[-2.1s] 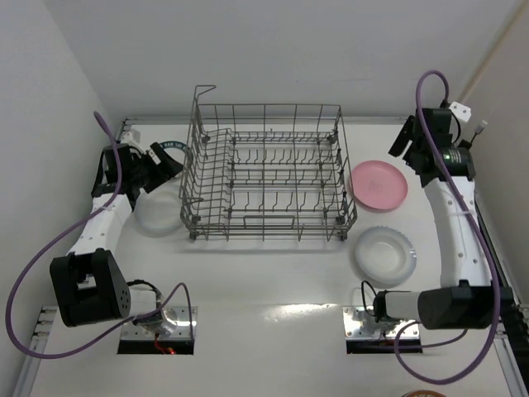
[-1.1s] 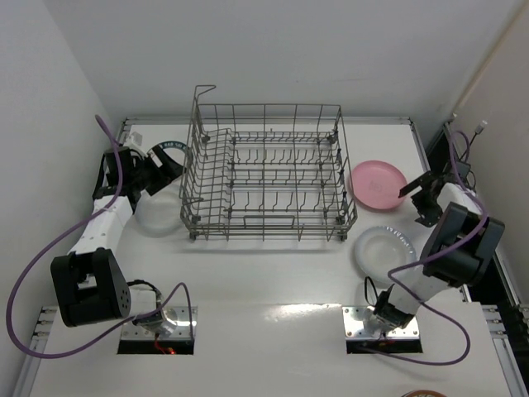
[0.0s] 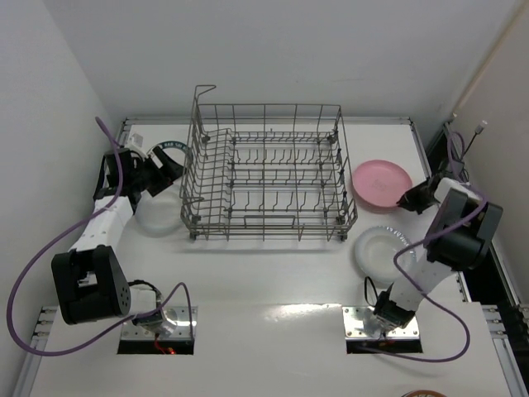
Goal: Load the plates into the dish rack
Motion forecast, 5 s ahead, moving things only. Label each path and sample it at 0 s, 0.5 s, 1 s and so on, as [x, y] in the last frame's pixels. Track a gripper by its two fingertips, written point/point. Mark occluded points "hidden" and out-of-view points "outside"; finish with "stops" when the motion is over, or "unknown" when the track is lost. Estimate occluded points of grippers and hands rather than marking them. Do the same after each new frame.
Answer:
pink plate: [382, 184] [414, 101] [349, 120] [338, 142] [339, 164] [331, 174] [330, 180] stops
robot's right gripper: [399, 202]/[399, 202] [432, 129]/[432, 129] [372, 137]/[372, 137] [360, 145]/[360, 145] [356, 166]/[356, 166] [339, 176]/[345, 175] [352, 166]/[375, 169] [382, 212]/[413, 225] [375, 239]/[381, 243] [368, 252]/[368, 252] [367, 238]/[367, 238]

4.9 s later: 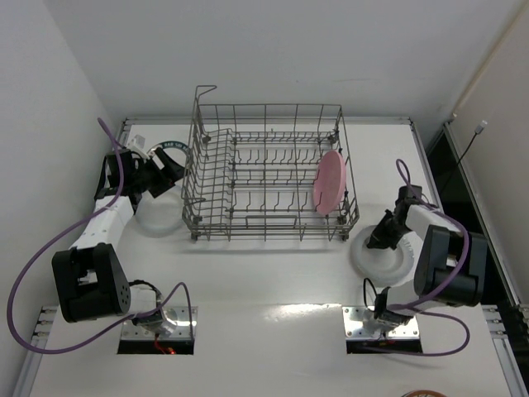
white fluted plate: [382, 255] [378, 231] [377, 230] [376, 228] [376, 227] [376, 220] [385, 225] [399, 215] [408, 172] [358, 160] [332, 172]
robot's right gripper: [368, 245]/[368, 245] [373, 213]/[373, 213] [381, 200]/[381, 200] [380, 230]/[392, 242] [369, 244]/[380, 261] [382, 239]/[382, 240] [397, 235]/[397, 236] [412, 225]/[412, 226] [434, 176]/[434, 177] [380, 141]/[381, 141] [337, 154]/[337, 154]

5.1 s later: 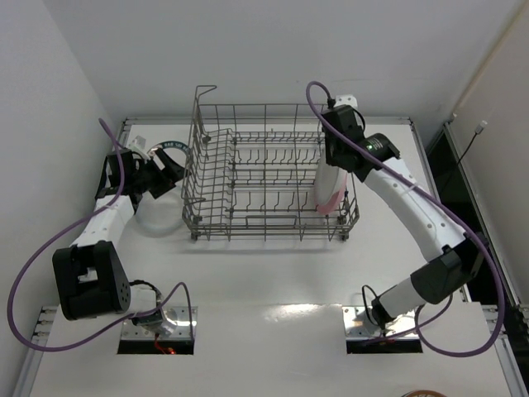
pink plate: [330, 182] [330, 182] [330, 182] [330, 182] [330, 182] [331, 182] [339, 181] [353, 179] [357, 179] stops
white fluted plate: [331, 175] [320, 175] [313, 183] [312, 183] [313, 183] [314, 183] [322, 182] [334, 182] [338, 182] stops
plain white plate: [160, 212] [160, 212] [160, 212] [160, 212] [160, 212] [161, 211] [162, 210] [164, 209] [164, 208] [168, 208] [174, 200]
gray wire dish rack: [269, 175] [269, 175] [269, 175] [269, 175] [270, 175] [271, 175] [279, 174] [291, 173] [295, 173] stops
robot's left gripper: [177, 183]/[190, 173] [177, 183]/[190, 173] [177, 183]/[190, 173] [174, 186]/[188, 175] [153, 190]/[172, 180] [151, 195]/[176, 190] [161, 207]/[186, 206] [182, 205]/[206, 208] [175, 211]/[198, 214] [182, 215]/[186, 216] [183, 200]/[186, 200]
robot's right gripper: [337, 153]/[338, 153] [321, 155]/[321, 155] [310, 163]/[313, 162] [309, 161]/[321, 158] [322, 181]/[338, 177] [319, 197]/[334, 192] [323, 198]/[339, 193] [330, 197]/[346, 193] [330, 199]/[346, 195] stops

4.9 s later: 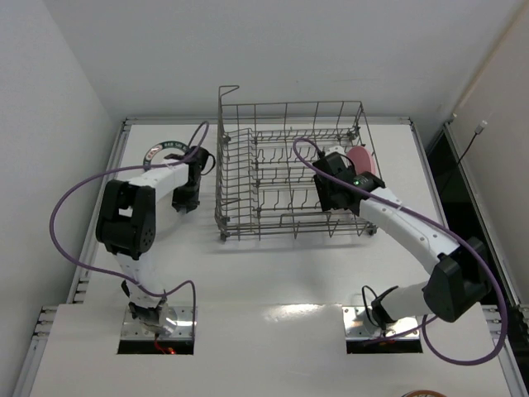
plain white plate: [172, 205] [182, 182] [190, 147] [251, 132] [313, 144] [328, 164] [327, 175] [328, 179] stops
robot's left gripper: [181, 210]/[185, 211] [191, 154]/[191, 154] [189, 139]/[189, 139] [231, 97]/[231, 97] [311, 130]/[311, 130] [328, 142]/[328, 142] [323, 157]/[323, 157] [330, 163]/[331, 163] [321, 166]/[344, 162] [225, 97]/[265, 95] [161, 136]/[190, 133]
robot's right gripper: [331, 202]/[347, 198] [334, 200]/[350, 197] [337, 199]/[354, 198] [380, 187]/[396, 192] [394, 208]/[398, 210] [392, 209]/[396, 211] [390, 210]/[394, 211] [386, 211]/[391, 213] [383, 212]/[388, 213] [377, 210]/[384, 213] [368, 209]/[377, 212]

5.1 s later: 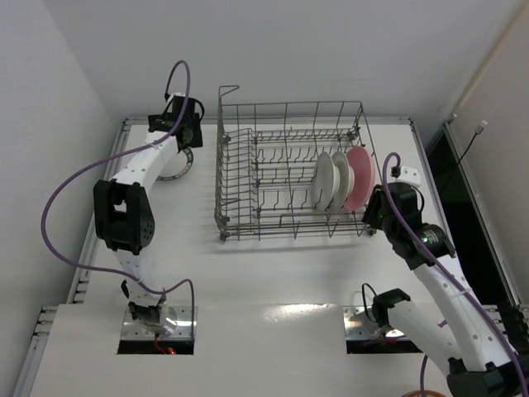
green-rimmed white plate: [169, 161] [168, 160] [167, 160] [164, 163] [166, 164] [176, 163] [184, 141] [204, 93] [262, 109] [301, 153] [308, 163]
robot's left gripper: [162, 145]/[190, 142] [179, 164]/[204, 164] [179, 168]/[196, 168] [183, 169]/[183, 169] [186, 165]/[186, 165] [195, 148]/[195, 148] [192, 125]/[192, 125] [197, 69]/[197, 69] [255, 97]/[255, 97] [294, 140]/[294, 140] [307, 153]/[307, 153]

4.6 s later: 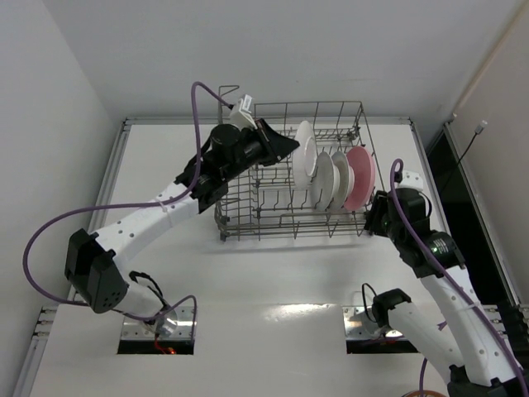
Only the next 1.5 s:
green-rimmed white plate: [305, 156] [308, 165] [312, 175] [314, 182]
robot's left gripper: [298, 142]/[298, 142] [308, 156]/[308, 156] [310, 165]/[313, 164] [312, 147]/[331, 142]

